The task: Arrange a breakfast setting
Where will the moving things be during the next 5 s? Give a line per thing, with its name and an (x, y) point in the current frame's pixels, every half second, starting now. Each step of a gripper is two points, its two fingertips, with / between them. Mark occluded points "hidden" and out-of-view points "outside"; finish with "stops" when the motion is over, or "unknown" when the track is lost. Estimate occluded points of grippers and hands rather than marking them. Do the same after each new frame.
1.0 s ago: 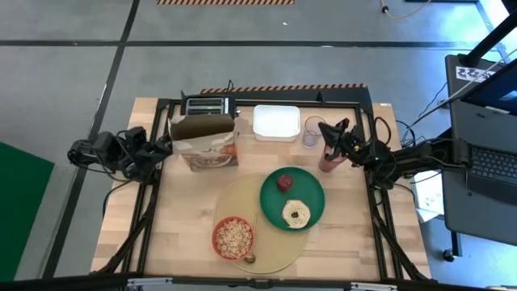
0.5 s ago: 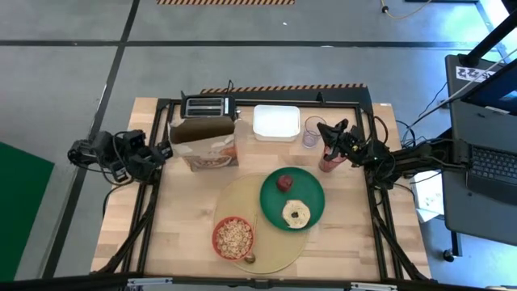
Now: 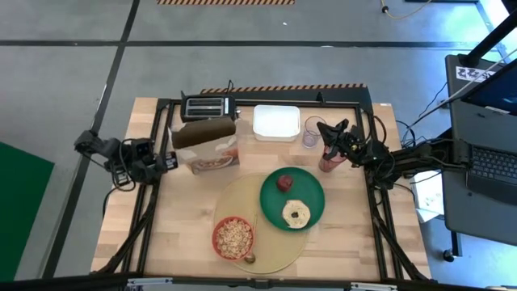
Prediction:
robot's left gripper: (166, 170)/(157, 173) (167, 182)/(158, 185) (182, 191)/(176, 195) (192, 190)/(187, 193) (194, 184)/(190, 188) (195, 183)/(191, 186) (196, 185)/(192, 188) (198, 187)/(195, 192) stops
robot's right gripper: (317, 123)/(317, 122) (316, 123)/(316, 123) (319, 128)/(319, 128) (320, 139)/(320, 139) (349, 137)/(349, 137) (352, 140)/(352, 140) (335, 172)/(335, 172) (330, 186)/(330, 186) (330, 190)/(330, 190) (333, 200)/(333, 200) (330, 202)/(330, 202)

